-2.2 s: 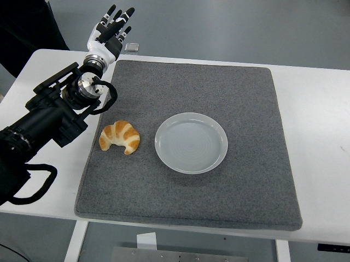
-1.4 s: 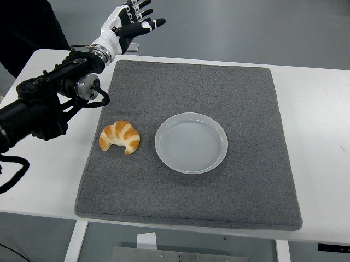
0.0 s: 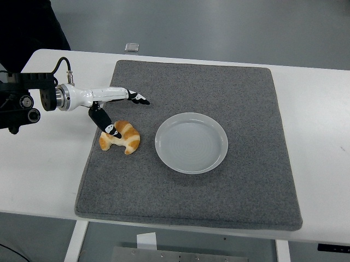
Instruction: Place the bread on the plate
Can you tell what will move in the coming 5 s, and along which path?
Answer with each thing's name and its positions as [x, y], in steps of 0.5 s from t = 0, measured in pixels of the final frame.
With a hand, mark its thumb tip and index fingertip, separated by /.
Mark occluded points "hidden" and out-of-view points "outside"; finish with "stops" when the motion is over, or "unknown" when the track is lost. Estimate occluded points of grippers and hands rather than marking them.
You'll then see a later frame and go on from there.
croissant: [120, 136] [120, 136] [120, 136] [120, 136] [120, 134] [121, 130] [124, 123] [134, 83] [150, 36] [177, 35] [205, 74]
black and white robot hand: [120, 137]/[149, 104] [115, 148]/[145, 116] [115, 149]/[146, 119] [116, 151]/[146, 124] [118, 148]/[143, 127] [122, 140]/[139, 128] [125, 133]/[142, 120] [136, 93]/[154, 80] [151, 50]/[172, 34] [177, 49]/[201, 33] [203, 87]/[229, 74]

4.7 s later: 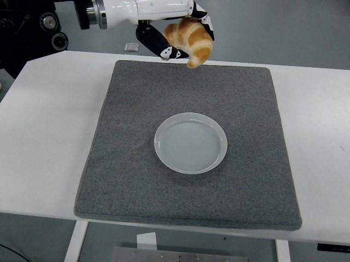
croissant: [188, 41] [214, 92] [198, 124] [198, 133] [196, 141] [193, 144] [191, 144] [191, 143] stops
black and white robot hand: [188, 55]/[213, 39] [211, 104]/[237, 93] [195, 132]/[218, 125] [195, 141]/[217, 134] [193, 148]/[215, 142] [191, 152]/[212, 146] [189, 152]/[210, 146] [188, 152]/[213, 143] [186, 154]/[226, 133] [197, 135]/[236, 109] [208, 72]/[220, 24]

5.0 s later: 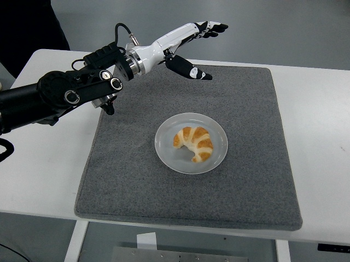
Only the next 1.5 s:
black and white robot hand: [211, 77]/[227, 27] [171, 20]/[154, 0] [129, 7]/[107, 1] [120, 9]/[102, 5]

